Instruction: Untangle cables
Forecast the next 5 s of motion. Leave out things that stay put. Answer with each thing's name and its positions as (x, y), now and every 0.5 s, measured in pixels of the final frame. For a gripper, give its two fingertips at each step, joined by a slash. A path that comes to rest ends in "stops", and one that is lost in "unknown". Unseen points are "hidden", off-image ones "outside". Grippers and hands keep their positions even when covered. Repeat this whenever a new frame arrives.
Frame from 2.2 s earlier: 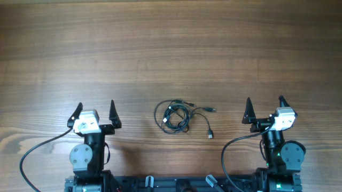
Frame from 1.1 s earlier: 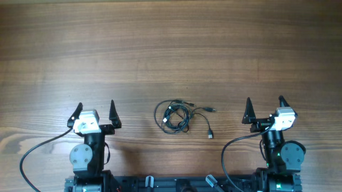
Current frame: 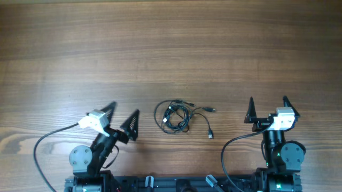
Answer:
thick black cable: (172, 117) (172, 117) (172, 117) (172, 117) (172, 117) (172, 117) (171, 113) (167, 98) (171, 90) (162, 76) (172, 72)
thin black cable: (181, 116) (181, 116) (181, 116) (181, 116) (181, 116) (181, 116) (179, 112) (169, 95) (160, 89) (159, 69) (169, 55)
thin black USB cable: (185, 118) (185, 118) (185, 118) (185, 118) (185, 118) (185, 118) (182, 115) (171, 98) (173, 91) (168, 74) (179, 70)
robot's left gripper: (117, 103)/(138, 111) (132, 106)/(147, 123) (117, 91)/(136, 85) (124, 100)/(147, 91) (109, 105)/(134, 93) (110, 105)/(135, 92) (110, 105)/(135, 92) (130, 105)/(154, 94) (138, 90)/(155, 77) (147, 94)/(157, 88) (137, 95)/(155, 84)
robot's right gripper: (252, 98)/(283, 97) (241, 109)/(268, 92) (240, 110)/(267, 85) (196, 109)/(221, 106) (179, 113)/(198, 108) (182, 111)/(190, 109) (184, 114)/(189, 112) (164, 68)/(164, 68) (167, 68)/(167, 68) (155, 57)/(155, 57) (195, 56)/(196, 56)

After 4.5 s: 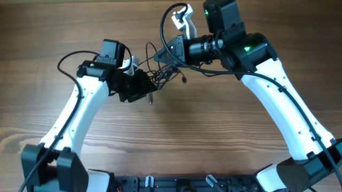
thick black cable: (162, 76) (172, 72) (176, 75) (180, 75) (199, 50) (186, 60) (184, 61) (167, 48) (166, 54) (176, 66) (177, 65)
thin black cable: (159, 69) (169, 55) (182, 56) (203, 69) (218, 51) (191, 61) (191, 62) (190, 49) (182, 55) (180, 65) (181, 63)
thin black USB cable: (168, 74) (179, 70) (185, 74) (193, 81) (215, 71) (194, 77) (194, 77) (176, 59) (172, 65) (181, 79) (181, 79)
robot's left gripper: (147, 94)/(157, 88) (137, 95)/(155, 84) (147, 96)/(166, 85) (144, 91)/(163, 77) (149, 93)/(169, 81) (162, 91)/(182, 80) (167, 82)/(177, 76) (167, 57)/(167, 57) (156, 27)/(156, 27) (172, 42)/(172, 42) (177, 36)/(177, 36)
robot's right gripper: (155, 57)/(155, 57) (195, 56)/(196, 56) outside (209, 50)/(210, 50) outside outside outside (244, 22)/(244, 22) (211, 46)/(234, 53) (186, 54)/(208, 53) (186, 52)/(205, 57)

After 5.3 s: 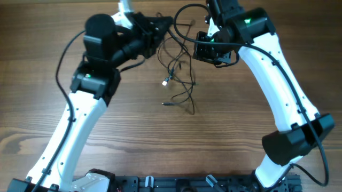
thick black cable: (175, 63) (169, 72) (169, 76) (171, 77) (171, 78) (173, 67) (173, 70) (171, 67) (155, 57) (135, 66) (138, 74)
thin black cable: (177, 58) (174, 63) (175, 68) (176, 69) (177, 69) (182, 55) (181, 60) (181, 61) (185, 58) (196, 34) (191, 47)
thin black USB cable: (180, 78) (176, 88) (178, 91) (178, 92) (178, 92) (176, 84) (176, 87) (177, 88) (176, 81) (173, 53) (177, 60)
robot's left gripper: (172, 21)/(172, 21) (154, 53)/(154, 53) (157, 58)/(158, 58) (157, 58)/(157, 58) (144, 71)/(155, 48) (151, 66)/(165, 55) (168, 51)/(181, 55) (174, 45)/(177, 45) (105, 46)/(105, 46) (87, 76)/(87, 76) (119, 65)/(121, 64)
robot's right gripper: (194, 57)/(201, 58) (183, 55)/(199, 57) (170, 62)/(184, 48) (158, 62)/(162, 53) (159, 50)/(159, 50) (181, 22)/(181, 22) (177, 29)/(177, 29) (176, 30)/(177, 30) (204, 36)/(204, 36) outside outside

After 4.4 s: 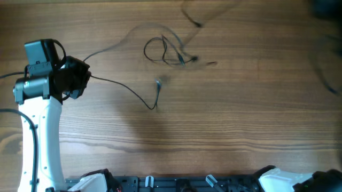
thick black cable: (135, 64) (138, 72) (141, 80) (143, 86) stops
thin black cable: (197, 32) (192, 44) (188, 56) (184, 66) (183, 68) (179, 70) (173, 54) (167, 37) (100, 27) (48, 20) (52, 27)
thin black USB cable: (172, 52) (176, 58) (180, 64) (184, 69) stops
robot's left gripper: (89, 73)/(89, 73) (107, 70)/(107, 70) (138, 44)/(160, 40) (148, 33)/(163, 28) (165, 32)/(179, 53) (164, 36)/(176, 50) (167, 36)/(169, 38) (157, 5)/(157, 5) outside outside outside
robot's right gripper: outside outside outside (186, 33)/(186, 33) (183, 39)/(183, 39) (172, 40)/(173, 40) (173, 43)/(173, 43) (166, 44)/(192, 41) (169, 48)/(196, 42) (168, 63)/(194, 60) (167, 67)/(192, 63)

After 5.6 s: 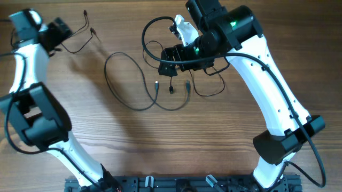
thick black cable: (143, 86) (143, 86) (143, 86) (143, 86) (143, 86) (143, 86) (137, 75) (131, 64) (122, 53) (100, 47) (68, 66)
robot's left gripper: (48, 41)/(66, 27) (86, 52)/(97, 34) (63, 36)/(75, 21) (138, 65)/(160, 57) (111, 60)/(130, 45) (120, 61)/(130, 53) (118, 35)/(118, 35) (115, 17)/(115, 17) (100, 11)/(100, 11) (80, 3)/(81, 3) (35, 32)/(35, 32)
robot's right gripper: (160, 72)/(185, 67) (160, 72)/(185, 67) (160, 73)/(186, 68) (193, 60)/(223, 61) (195, 52)/(224, 54) (199, 42)/(229, 42) (198, 38)/(228, 39) stops

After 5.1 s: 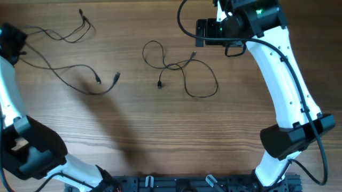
thick black cable: (62, 70) (51, 78) (48, 81) (48, 81) (48, 81) (48, 81) (46, 78) (47, 74) (47, 74) (47, 73) (48, 70)
robot's left gripper: (18, 36)/(18, 36) outside/(6, 56) (36, 98)/(45, 74) (39, 106)/(45, 89) (40, 101)/(43, 91) (39, 102)/(43, 93) (37, 80)/(37, 80) (43, 86)/(50, 67) (76, 91)/(79, 85) (74, 90)/(77, 85) (75, 69)/(76, 68)

